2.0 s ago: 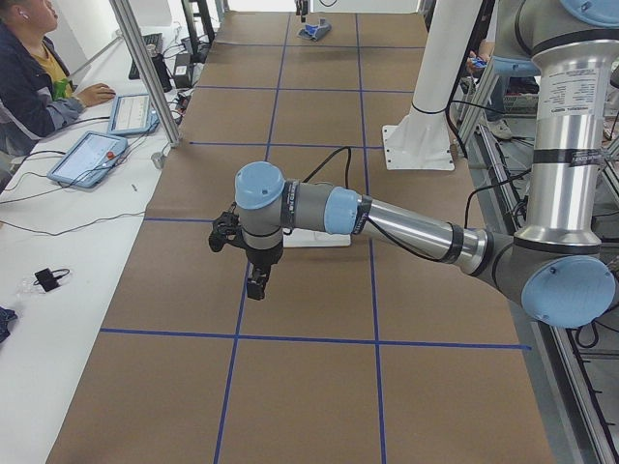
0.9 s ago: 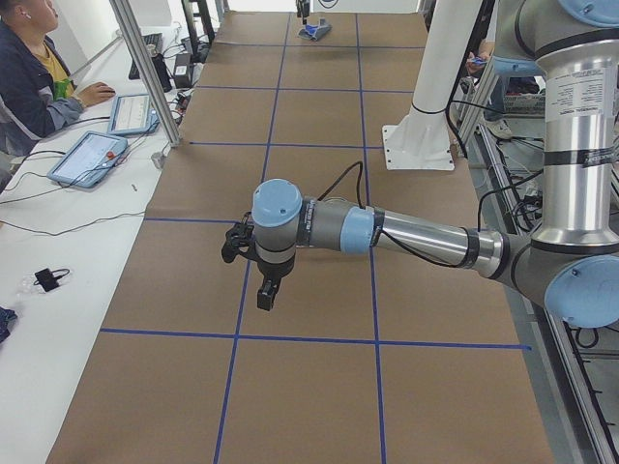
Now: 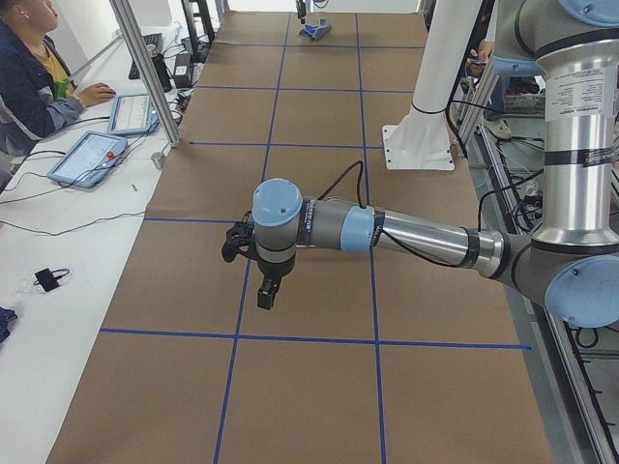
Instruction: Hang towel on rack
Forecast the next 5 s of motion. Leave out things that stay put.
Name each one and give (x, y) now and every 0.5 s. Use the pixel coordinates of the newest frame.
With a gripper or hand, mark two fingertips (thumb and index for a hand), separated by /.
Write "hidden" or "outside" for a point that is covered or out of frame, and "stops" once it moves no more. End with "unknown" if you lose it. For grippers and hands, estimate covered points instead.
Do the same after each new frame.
person's hand: (104, 89)/(115, 92) (100, 81)/(110, 84) (96, 74)/(105, 76) (142, 45)/(151, 46) (151, 42)/(160, 42) (150, 43)/(160, 45) (135, 50)/(144, 52) (119, 56)/(129, 58) (107, 67)/(117, 69) (105, 89)/(116, 92) (105, 88)/(115, 91)
robot's right gripper: (304, 24)/(301, 19) (310, 38)/(306, 35) (318, 43)/(313, 40) (314, 40)/(308, 37) (318, 32)/(310, 31) (320, 32)/(313, 31) (321, 34)/(314, 32) (321, 34)/(317, 34) (320, 35)/(318, 34) (318, 35)/(318, 35) (314, 34)/(314, 34)

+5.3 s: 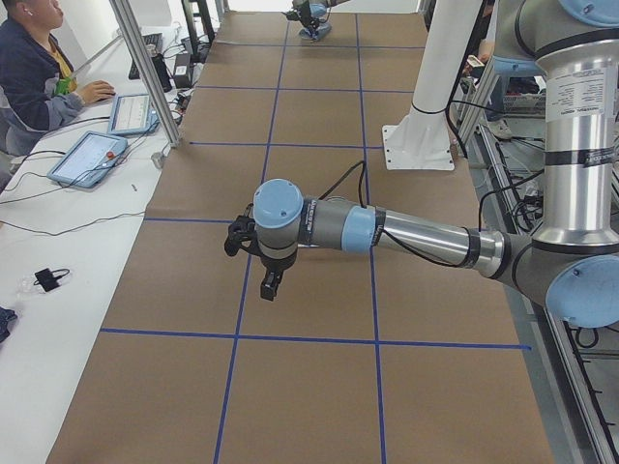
grey and blue towel: (314, 30) (314, 30) (314, 32) (313, 35) (311, 39) (306, 52) (300, 65) (295, 78) (293, 88) (290, 97) (290, 101)
person's hand: (104, 87)/(115, 90) (123, 70)/(132, 70) (125, 69)/(134, 68) (116, 79)/(126, 80) (107, 89)/(117, 92) (106, 89)/(117, 92) (106, 89)/(116, 92) (105, 89)/(116, 92) (105, 89)/(116, 92) (105, 89)/(116, 92) (100, 87)/(111, 90)
robot's left gripper: (272, 293)/(285, 261) (272, 292)/(284, 260) (272, 292)/(284, 259) (272, 292)/(284, 259) (271, 289)/(282, 256) (249, 245)/(251, 212) (239, 184)/(235, 154) (257, 137)/(245, 114) (274, 108)/(257, 89) (277, 101)/(259, 84) (276, 103)/(258, 86)
robot's right gripper: (317, 35)/(314, 34) (322, 36)/(315, 36) (322, 38)/(317, 37) (319, 38)/(319, 38) (310, 30)/(309, 30) (298, 22)/(298, 22) (291, 28)/(291, 28) (289, 44)/(289, 44) (284, 59)/(284, 59) (285, 63)/(285, 63) (288, 63)/(288, 63)

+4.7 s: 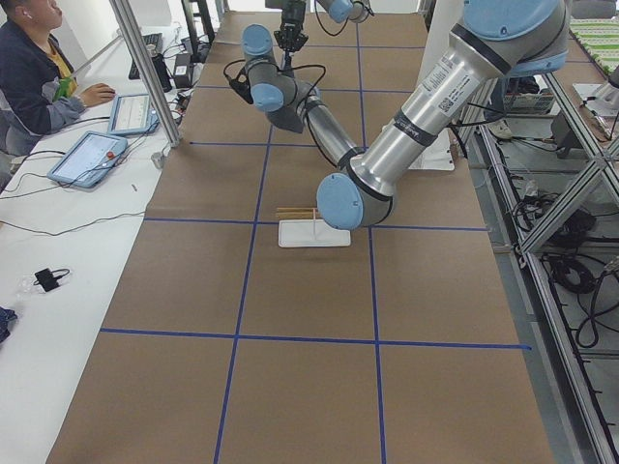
grey and blue towel: (289, 102) (291, 101) (292, 100) (293, 101) (292, 110) (300, 129) (307, 149) (314, 168) (310, 187) (305, 197) (300, 207)
person's hand: (105, 89)/(116, 92) (95, 85)/(105, 88) (85, 81)/(95, 84) (73, 78)/(83, 82) (53, 84)/(61, 90) (50, 84)/(58, 91) (48, 85)/(56, 91) (46, 85)/(53, 92) (47, 85)/(55, 92) stops
robot's left gripper: (275, 103)/(257, 86) (281, 104)/(263, 87) (291, 104)/(275, 88) (286, 100)/(282, 96) (285, 96)/(285, 96) (283, 95)/(283, 94) (284, 113)/(284, 113) (307, 145)/(307, 145) (300, 174)/(300, 174) (297, 200)/(297, 200) (294, 213)/(294, 212)
robot's right gripper: (286, 63)/(286, 63) (289, 64)/(288, 64) (287, 62)/(287, 62) (290, 60)/(290, 60) (297, 62)/(293, 61) (308, 62)/(289, 56) (304, 54)/(286, 45) (297, 51)/(286, 42) (295, 54)/(286, 45) stops

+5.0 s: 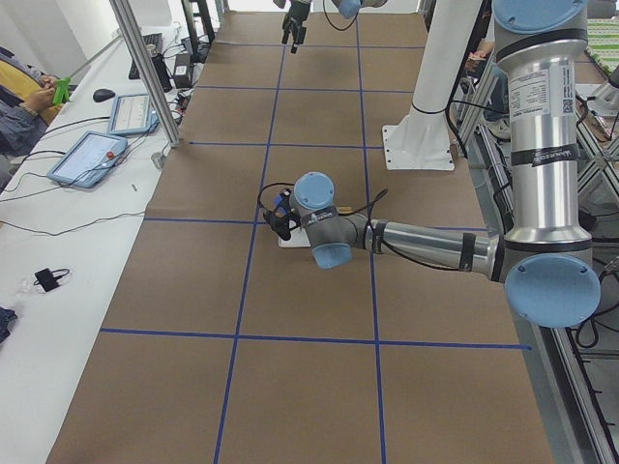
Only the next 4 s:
person's hand: (49, 89)/(57, 93) (49, 88)/(57, 92) (48, 88)/(56, 92) (47, 86)/(55, 91) (39, 79)/(46, 80) (32, 72)/(36, 69) (26, 67)/(29, 61) outside outside
robot's left gripper: (294, 213)/(294, 213) (294, 217)/(294, 217) (300, 235)/(286, 220) (296, 248)/(277, 225) (265, 277)/(260, 245) (249, 319)/(258, 288) (276, 317)/(282, 286) (285, 302)/(291, 271) (283, 296)/(289, 265)
robot's right gripper: (292, 52)/(284, 43) (289, 54)/(282, 44) (286, 55)/(280, 45) (281, 53)/(276, 43) (277, 33)/(274, 24) (288, 23)/(285, 14) (296, 24)/(293, 15) stops

